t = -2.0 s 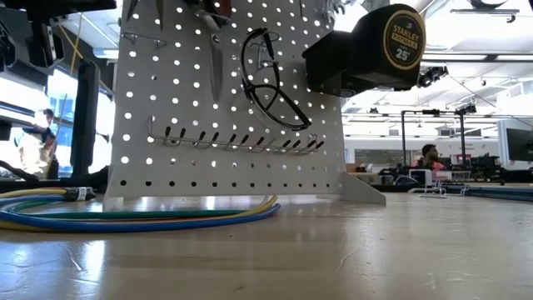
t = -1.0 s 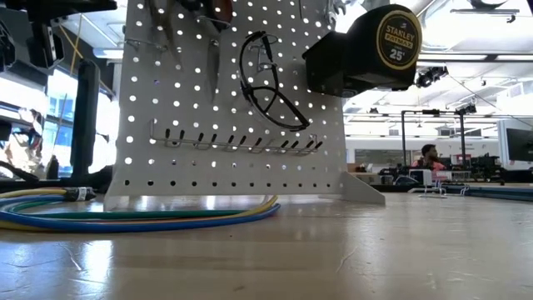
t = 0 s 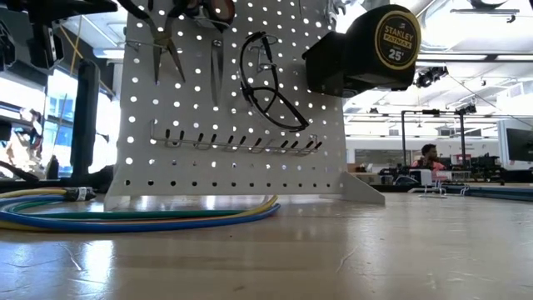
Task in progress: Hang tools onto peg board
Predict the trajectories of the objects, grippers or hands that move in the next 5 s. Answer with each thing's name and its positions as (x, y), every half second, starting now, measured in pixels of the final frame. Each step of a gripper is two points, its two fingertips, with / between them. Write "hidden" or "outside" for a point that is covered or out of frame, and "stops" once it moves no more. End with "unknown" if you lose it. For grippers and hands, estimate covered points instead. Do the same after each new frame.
robot's left gripper: (117, 4)/(117, 4) (117, 3)/(117, 3) (117, 3)/(117, 3) (117, 4)/(117, 4) (117, 4)/(117, 4) (117, 4)/(117, 4) (117, 5)/(117, 5) (117, 11)/(117, 11) outside (125, 5)/(125, 5) (141, 31)/(141, 31)
robot's right gripper: outside outside outside outside/(168, 1) (169, 10)/(170, 11) (166, 0)/(167, 2) outside outside/(173, 2) (168, 7)/(170, 10) stops

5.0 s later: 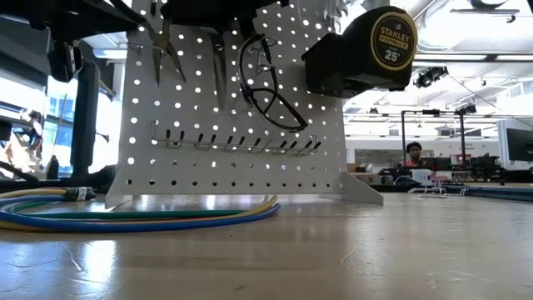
black-handled needle-nose pliers: (158, 24) (157, 23) (158, 23) (164, 20) (171, 17) (169, 10) (169, 4) (156, 0) hidden hidden hidden
robot's left gripper: (141, 31)/(141, 31) (142, 50)/(142, 50) (143, 51)/(143, 51) (141, 57)/(141, 57) (142, 54)/(142, 54) (136, 41)/(136, 41) (120, 36)/(120, 36) outside outside outside outside
robot's right gripper: (166, 6)/(168, 9) outside outside outside outside outside outside outside outside outside outside

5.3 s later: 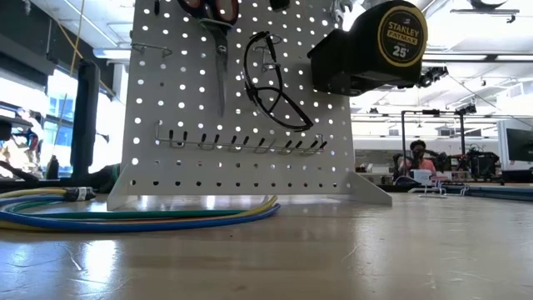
black-handled needle-nose pliers: hidden hidden hidden hidden (203, 180) (214, 203) (214, 203) (213, 203) (210, 203) (208, 203) (204, 203)
robot's left gripper: outside outside outside outside outside outside (191, 38)/(179, 20) (241, 145)/(210, 137) (236, 187)/(216, 195) (229, 208)/(225, 210) (215, 147)/(215, 147)

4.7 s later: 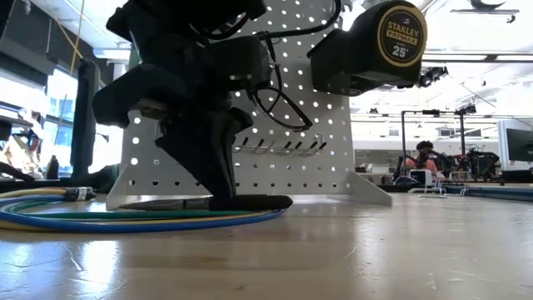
black-handled needle-nose pliers: (207, 203) (202, 203) (196, 203) (195, 203) (185, 203) (169, 204) (153, 204) stops
grey metal pegboard: (242, 95) (240, 95) (239, 95) (238, 95) (236, 94) (221, 93) (206, 92) stops
robot's left gripper: (225, 207)/(225, 207) (212, 114)/(212, 114) (211, 189)/(204, 189) (208, 212)/(192, 217) (181, 228)/(179, 229) (193, 160)/(192, 160) (157, 168)/(157, 168) (138, 125)/(138, 125) outside (21, 13)/(21, 13) (99, 118)/(99, 118)

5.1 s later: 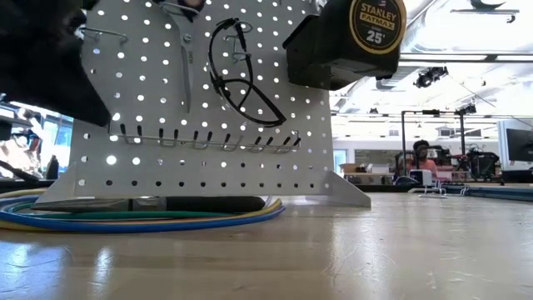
black-handled needle-nose pliers: (153, 204) (153, 204) (153, 204) (153, 204) (153, 204) (153, 204) (158, 205) (130, 93) (29, 205) stops
grey metal pegboard: (206, 92) (223, 95) (234, 97) stops
robot's left gripper: (108, 121)/(108, 121) (147, 123)/(147, 123) (173, 131)/(173, 131) (78, 96)/(77, 93) (130, 150)/(108, 117) (138, 224)/(138, 219) (129, 245)/(129, 246) (131, 103)/(129, 98) (97, 24)/(97, 24) outside outside

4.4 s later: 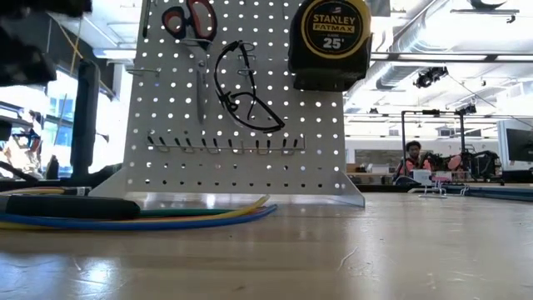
robot's left gripper: outside outside outside outside (18, 78)/(6, 69) outside outside outside outside outside outside

